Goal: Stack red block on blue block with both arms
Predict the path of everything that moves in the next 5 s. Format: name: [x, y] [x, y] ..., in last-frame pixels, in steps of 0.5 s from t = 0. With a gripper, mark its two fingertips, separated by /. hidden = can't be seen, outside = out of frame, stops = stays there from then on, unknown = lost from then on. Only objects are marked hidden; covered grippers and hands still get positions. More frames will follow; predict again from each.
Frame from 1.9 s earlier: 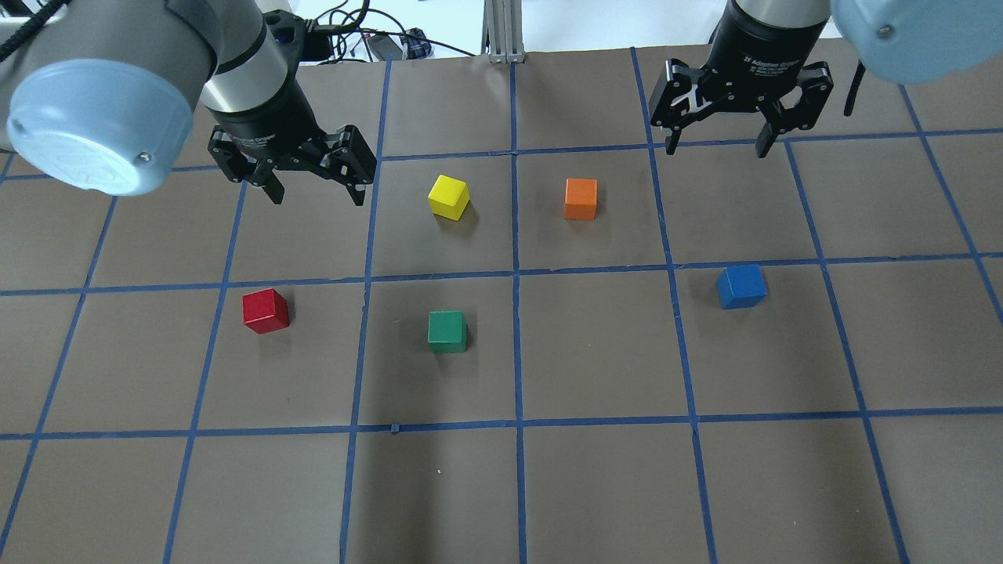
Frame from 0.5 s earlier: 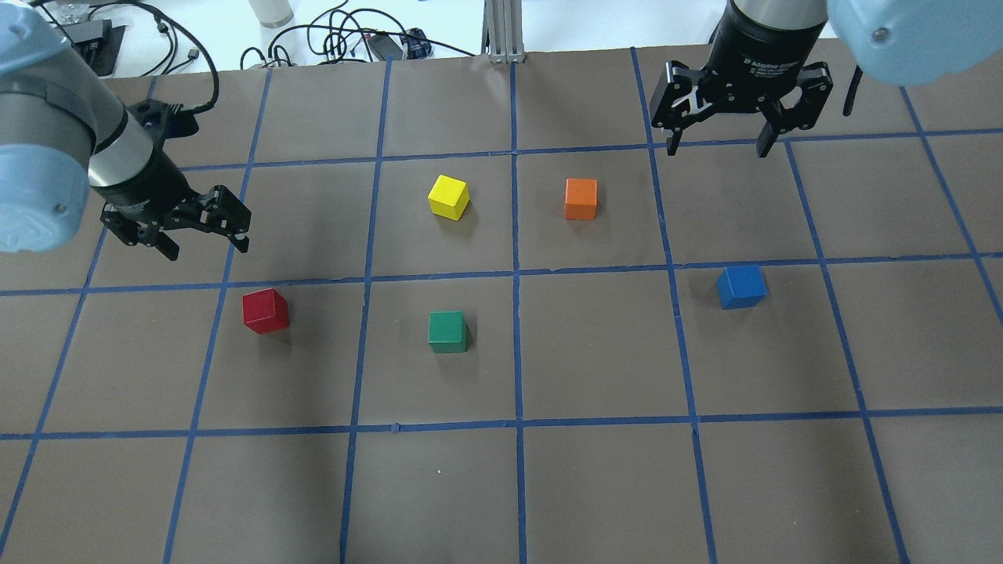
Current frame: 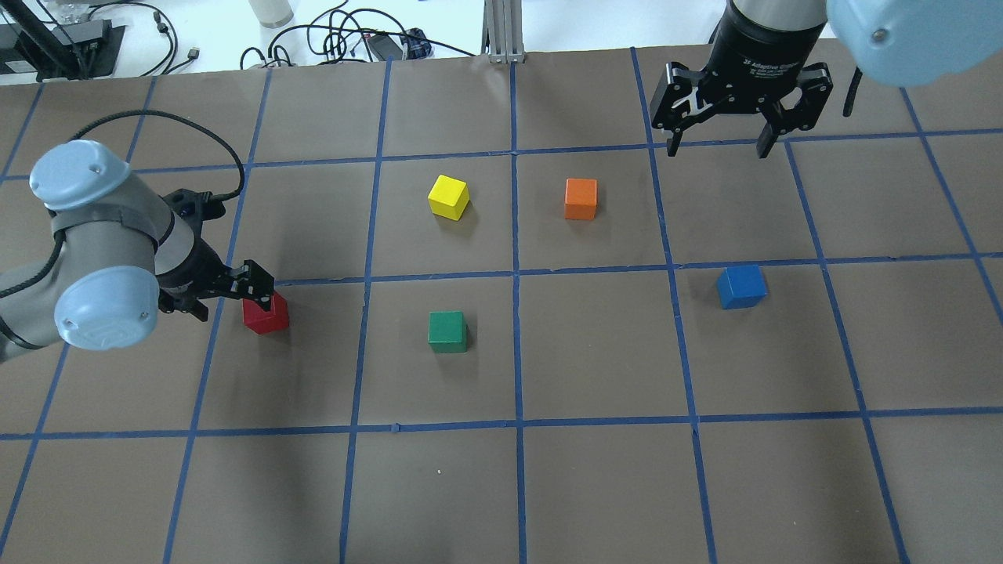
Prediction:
red block: [265, 310] [264, 310] [259, 306] [308, 267] [442, 256] [494, 281] [528, 301] [534, 308] [539, 314] stops
robot's left gripper: [209, 315]/[267, 306] [227, 329]/[282, 319] [240, 312]/[275, 306] [290, 267]/[324, 265] [423, 254]/[459, 250] [492, 283]/[526, 279] [514, 302]/[548, 300] [507, 294]/[563, 291] [449, 238]/[511, 230] [308, 199]/[373, 189] [220, 198]/[288, 190]
robot's right gripper: [673, 150]/[756, 152] [673, 151]/[756, 153] [672, 153]/[755, 156] [673, 153]/[756, 155] [674, 152]/[757, 154] [675, 152]/[758, 154] [675, 151]/[758, 153] [674, 150]/[757, 153] [654, 166]/[736, 169] [572, 222]/[644, 236] [509, 288]/[567, 308]

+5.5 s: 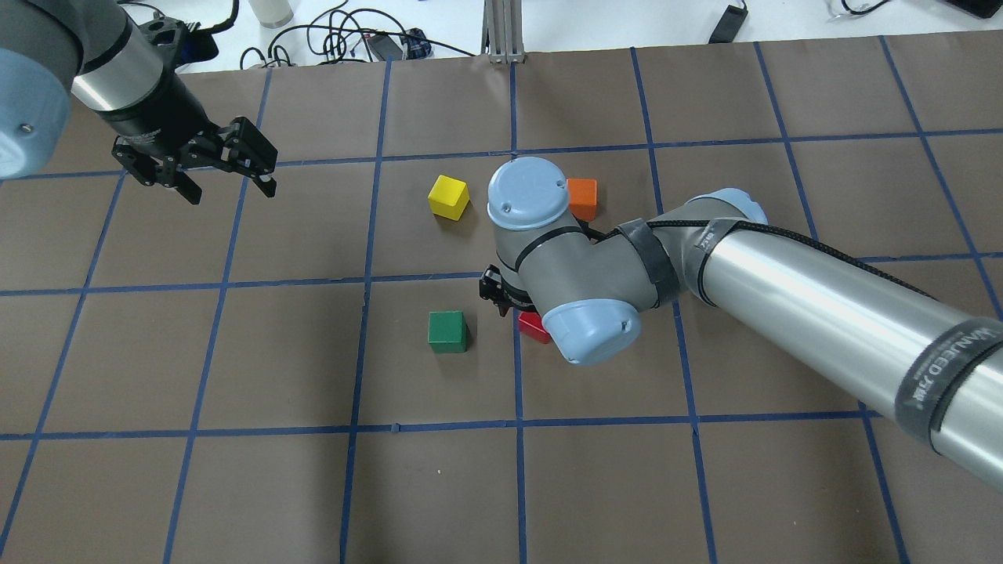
red block: [541, 321] [541, 321] [542, 320] [564, 297] [637, 258] [721, 242] [762, 257] [765, 270] [760, 272] stops
robot's right gripper: [508, 312]/[561, 335] [514, 310]/[564, 336] [525, 320]/[556, 337] [540, 297]/[571, 312] [617, 257]/[655, 265] [705, 239]/[746, 237] [752, 274]/[790, 268] [749, 277]/[787, 272] [742, 278]/[779, 274] stops

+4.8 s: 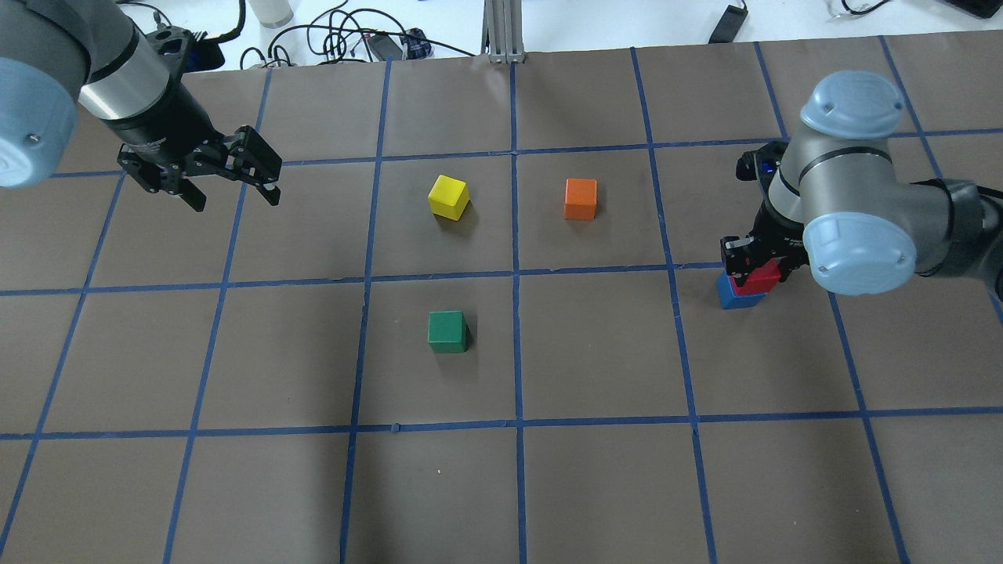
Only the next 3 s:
robot's left gripper: [206, 206]/[275, 199] [206, 205]/[275, 199] [207, 206]/[275, 200] [209, 205]/[278, 199] [230, 194]/[300, 187] [222, 162]/[300, 160] [221, 166]/[301, 162]
robot's right gripper: [740, 280]/[776, 276] [738, 280]/[775, 276] [731, 275]/[782, 271] [742, 230]/[810, 223] [701, 178]/[780, 171] [678, 170]/[761, 167] [668, 168]/[750, 168]

